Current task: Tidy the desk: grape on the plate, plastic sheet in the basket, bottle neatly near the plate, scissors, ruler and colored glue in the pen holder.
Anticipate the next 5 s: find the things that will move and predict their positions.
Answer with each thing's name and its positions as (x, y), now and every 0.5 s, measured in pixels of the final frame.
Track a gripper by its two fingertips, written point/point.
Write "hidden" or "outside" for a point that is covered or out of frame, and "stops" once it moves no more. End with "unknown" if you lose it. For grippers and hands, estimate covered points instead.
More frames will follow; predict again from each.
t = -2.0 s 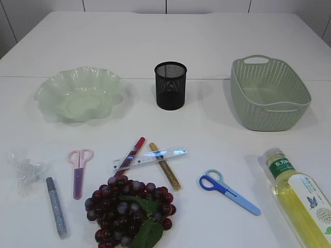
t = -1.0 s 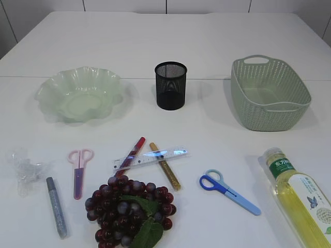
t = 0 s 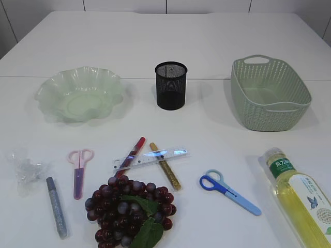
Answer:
bunch of dark red grapes with leaves: (130, 213) (130, 213) (130, 213) (130, 213) (130, 213) (130, 213) (130, 213) (129, 214) (128, 215) (115, 207) (100, 198)
robot's left gripper: outside outside outside outside (6, 152)/(33, 159) (85, 167)/(113, 179) (95, 180)/(122, 191) (97, 194)/(123, 206) (100, 203)/(122, 214) (107, 205)/(116, 209) (100, 194)/(108, 197)

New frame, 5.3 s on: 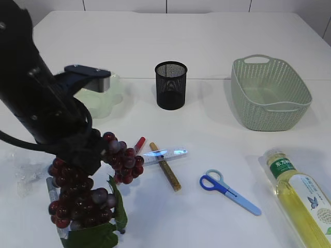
bunch of dark red grapes with leaves: (92, 192) (75, 132) (58, 72) (58, 57) (70, 72) (82, 87) (84, 90) stops
robot's left gripper: (91, 168)/(99, 172) (54, 85)/(64, 89) (31, 20)/(42, 22) (54, 31)/(63, 32) (69, 52)/(77, 52) (57, 56)/(80, 57) (25, 44)/(50, 46) outside/(19, 78) outside/(30, 137) (6, 149)/(38, 152) (10, 164)/(41, 166)

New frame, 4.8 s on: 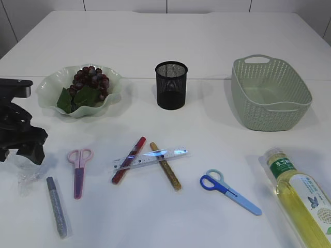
crumpled clear plastic sheet: (27, 171) (27, 172) (28, 173) (15, 153) (39, 109) (122, 84) (133, 66) (133, 65) (133, 65) (133, 63) (132, 59)
robot's left gripper: (8, 158)/(40, 160) (17, 167)/(36, 168) (27, 166)/(27, 166) (17, 149)/(17, 149) (30, 104)/(30, 104) (115, 77)/(115, 77) (127, 55)/(127, 55) (127, 54)/(127, 54) (128, 54)/(128, 54) (127, 52)/(127, 52) (129, 48)/(129, 48)
robot's right gripper: outside outside outside outside outside outside (293, 58)/(311, 83) (200, 57)/(217, 79) (171, 38)/(184, 71) (150, 52)/(164, 82) (143, 48)/(154, 75)

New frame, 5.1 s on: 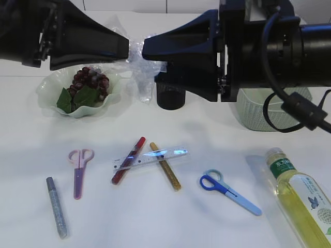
crumpled clear plastic sheet: (132, 58) (127, 60) (125, 60) (122, 58) (121, 55) (130, 54) (165, 59) (213, 63) (252, 60) (259, 62) (265, 76)
robot's left gripper: (129, 47)/(129, 47) (129, 42)/(129, 42) (129, 41)/(129, 41) (115, 51)/(139, 25) (75, 23)/outside (21, 76)/(42, 75) outside/(16, 123) outside/(16, 123) stops
robot's right gripper: (142, 50)/(152, 73) (138, 64)/(142, 72) (139, 68)/(140, 69) (137, 67)/(138, 68) (137, 67)/(138, 68) (142, 67)/(142, 68) (175, 68)/(176, 69) (225, 73)/(226, 73) (261, 64)/(262, 64) (267, 67)/(268, 67) (267, 67)/(277, 68)

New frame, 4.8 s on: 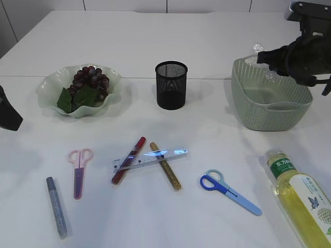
crumpled clear plastic sheet: (265, 63) (267, 96) (274, 98) stops
robot's left gripper: outside/(17, 123) outside/(18, 123) outside/(17, 123) outside/(17, 124) outside/(17, 127) outside/(0, 130) outside outside outside stops
robot's right gripper: (271, 67)/(273, 68) (261, 67)/(278, 69) (246, 59)/(261, 66) (256, 99)/(274, 104) (319, 116)/outside outside (330, 177)/outside (298, 190)/(329, 182) (288, 197)/(316, 187) (284, 203)/(311, 193) (283, 204)/(310, 194)

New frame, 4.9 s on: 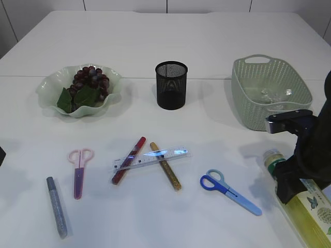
bottle of yellow tea: (304, 206) (304, 206) (304, 200) (270, 164) (210, 124) (175, 104) (170, 100) (168, 89) (165, 75) (165, 69) (164, 68)
robot's left gripper: outside outside outside outside/(0, 157) outside outside/(9, 137) (14, 103)/(34, 102) (61, 52)/(77, 49) (102, 65)/(113, 69) (118, 80)/(125, 89) (138, 98)/(148, 108)
robot's right gripper: (284, 203)/(310, 193) (286, 205)/(307, 197) (286, 200)/(307, 193) (246, 151)/(261, 144) (200, 93)/(209, 88) (157, 81)/(164, 72) (155, 70)/(162, 64) (155, 69)/(161, 59) (153, 51)/(159, 41) (152, 45)/(159, 33) (152, 45)/(159, 33)

